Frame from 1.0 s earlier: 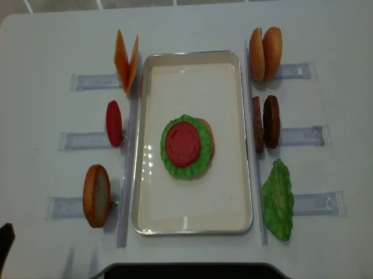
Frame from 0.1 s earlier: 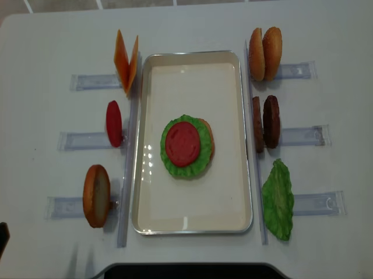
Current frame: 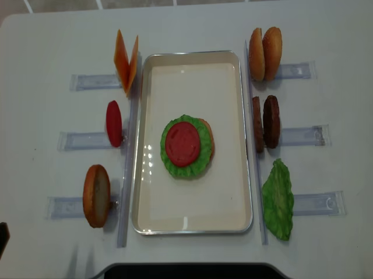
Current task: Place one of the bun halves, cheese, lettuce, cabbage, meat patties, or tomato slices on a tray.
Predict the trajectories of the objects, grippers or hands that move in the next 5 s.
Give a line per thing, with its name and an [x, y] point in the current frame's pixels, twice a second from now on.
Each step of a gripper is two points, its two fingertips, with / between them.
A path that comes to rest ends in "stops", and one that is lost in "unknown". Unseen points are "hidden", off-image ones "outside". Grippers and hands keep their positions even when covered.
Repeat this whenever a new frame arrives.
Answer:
brown meat patty: [258, 124] [258, 124] [258, 124] [258, 124] [258, 124] [258, 124] [258, 124] [255, 117] [210, 74] [165, 102] [171, 120]
right gripper: outside outside outside outside [241, 104]/[262, 100] [243, 113]/[264, 108] [247, 127]/[265, 123] [249, 122]/[257, 120] [206, 75]/[215, 74] [158, 96]/[168, 104] [167, 114]/[174, 122]

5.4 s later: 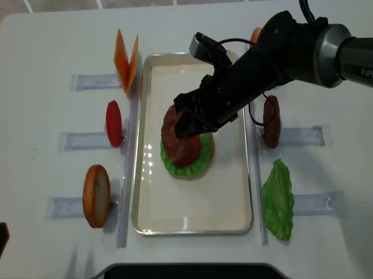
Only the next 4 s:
brown meat patty: [176, 134] [182, 136] [185, 138] stops
right gripper: [173, 128]/[179, 137] [184, 110]/[187, 124] [211, 99]/[221, 105] [278, 87]/[303, 81] outside outside outside outside outside

